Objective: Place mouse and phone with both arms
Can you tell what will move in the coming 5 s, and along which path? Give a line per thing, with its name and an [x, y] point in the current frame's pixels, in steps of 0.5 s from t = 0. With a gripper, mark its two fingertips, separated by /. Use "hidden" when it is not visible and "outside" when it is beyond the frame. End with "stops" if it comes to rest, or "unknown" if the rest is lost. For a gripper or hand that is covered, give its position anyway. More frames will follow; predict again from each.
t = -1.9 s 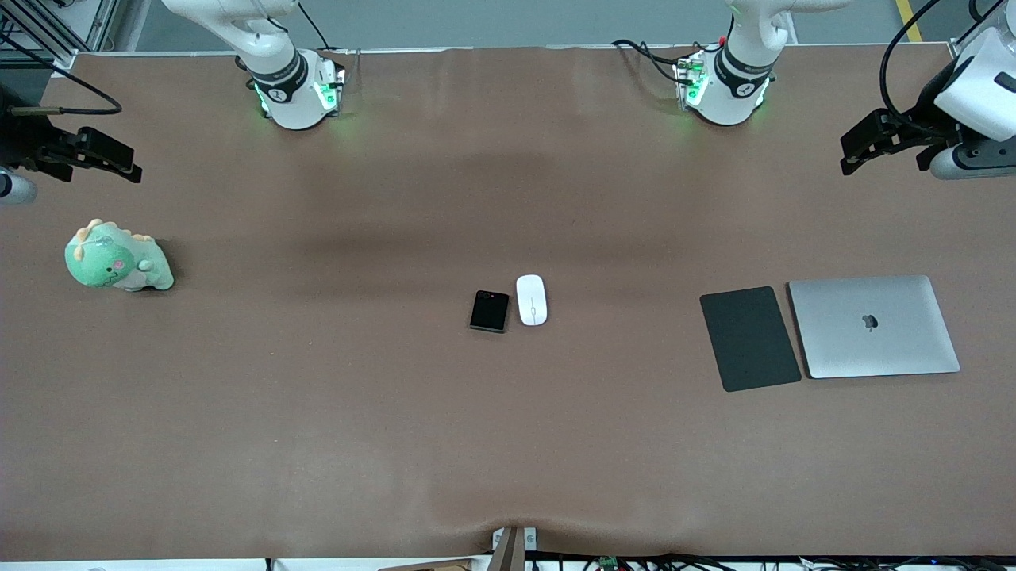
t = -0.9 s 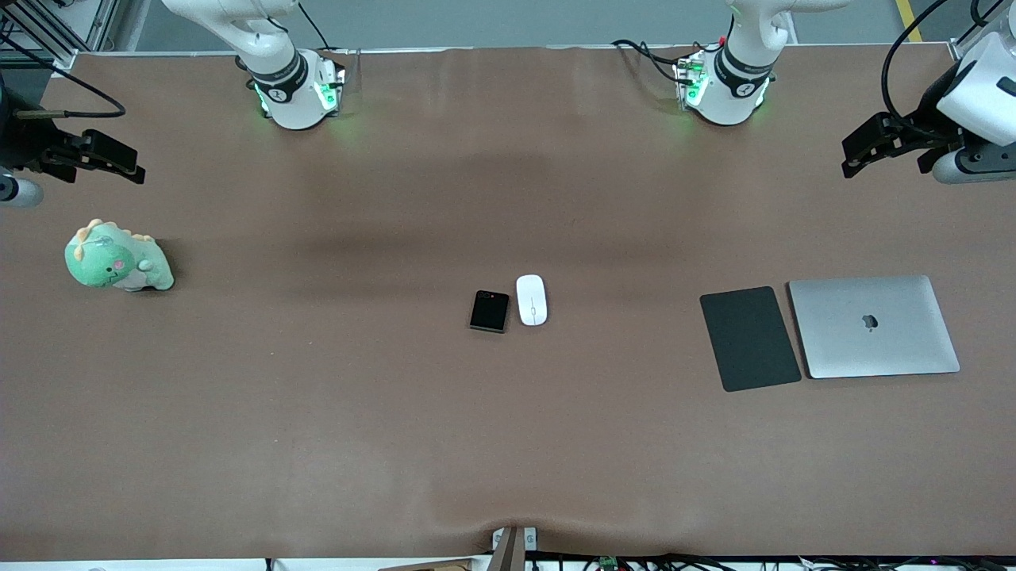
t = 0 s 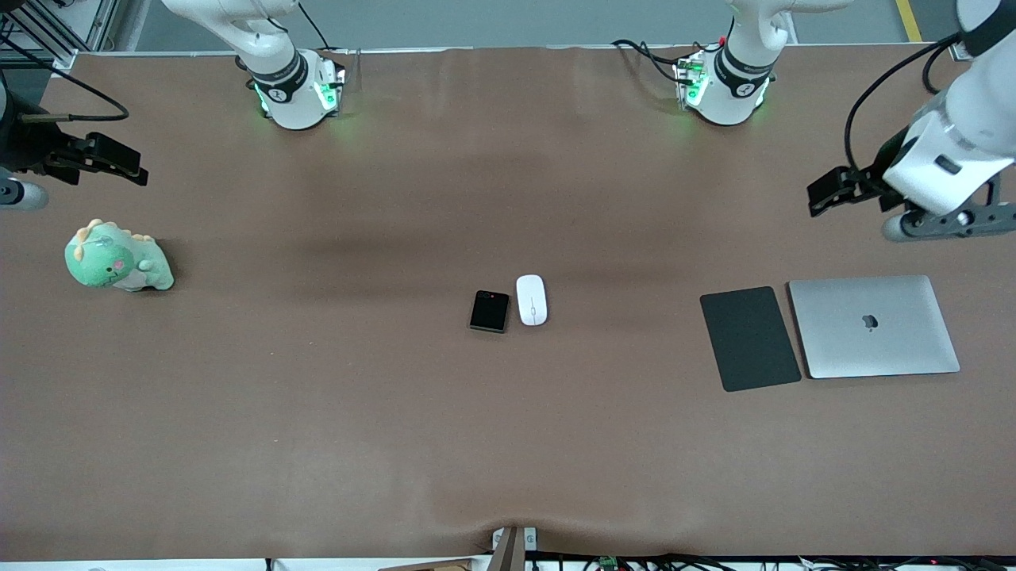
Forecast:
robot's left gripper: [814, 211]/[878, 206] [762, 251]/[822, 250] [678, 277]/[732, 273] [596, 292]/[644, 283] [556, 301]/[600, 293] [529, 303]/[571, 296] [521, 307]/[562, 300] [513, 306]/[549, 300] [513, 306]/[547, 301] stops
robot's right gripper: [80, 178]/[143, 179] [82, 179]/[144, 180] [84, 180]/[146, 181] [88, 183]/[150, 183] [91, 183]/[153, 183] [94, 184]/[156, 184] [101, 184]/[163, 183] [90, 185]/[152, 184] [83, 183]/[145, 181] [76, 183]/[137, 181] [128, 199]/[189, 192]

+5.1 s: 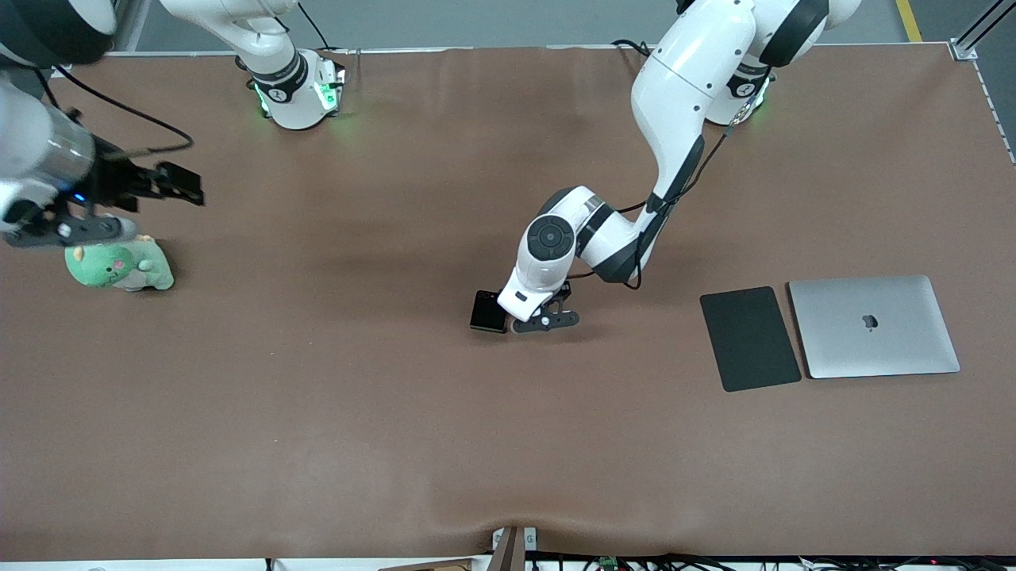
white computer mouse: hidden hidden hidden [682, 330] [727, 335] [754, 341] stops
small black phone: [489, 311] [489, 311] [489, 311] [489, 311] [489, 311] [489, 312] [477, 316] [450, 325] [424, 334] [351, 319] [273, 301]
robot's left gripper: [516, 307]/[542, 304] [527, 325]/[554, 320] [588, 340]/[618, 334] [670, 342]/[701, 336] [727, 342]/[757, 337] [741, 346]/[769, 342] stops
robot's right gripper: [139, 205]/[199, 199] [289, 262]/[342, 260] [418, 279]/[464, 280] [461, 299]/[502, 299] [461, 304]/[502, 307] [466, 312]/[506, 317] [471, 314]/[511, 319] [471, 321]/[504, 324] [408, 337]/[444, 343] [290, 316]/[327, 318] [217, 289]/[251, 289]

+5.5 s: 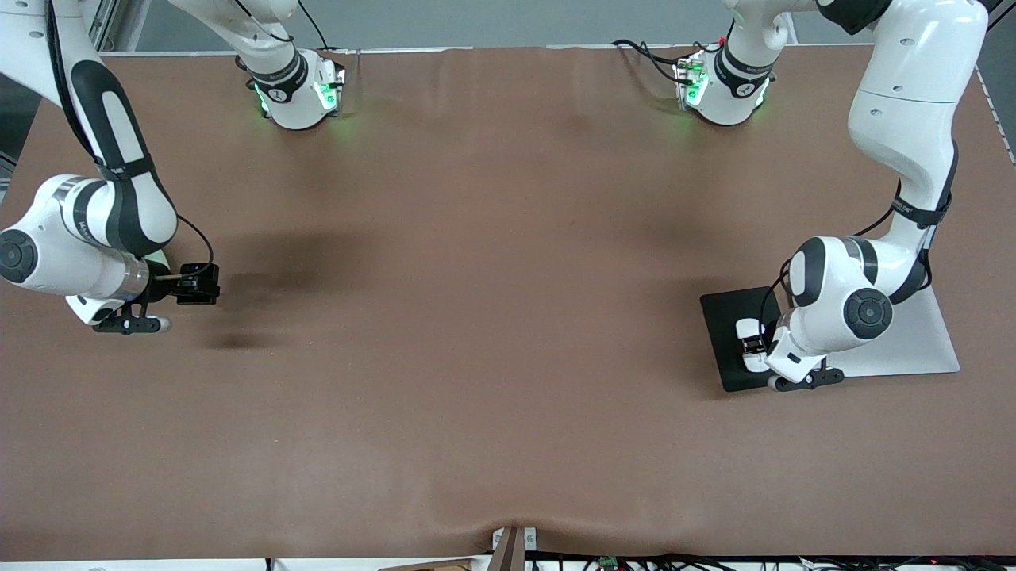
robot's left gripper: [737, 351]/[772, 345] [743, 358]/[785, 351] [782, 356]/[831, 348] [822, 319]/[880, 311] [839, 239]/[905, 232] [840, 209]/[909, 204] [838, 198]/[907, 193] [843, 197]/[911, 191] [850, 192]/[917, 186] stops
robot's right gripper: [181, 290]/[214, 290] [174, 301]/[205, 301] [162, 304]/[199, 304] [155, 311]/[199, 307] [129, 278]/[180, 275] [72, 214]/[131, 211] [80, 184]/[141, 182] [73, 166]/[135, 164] stops

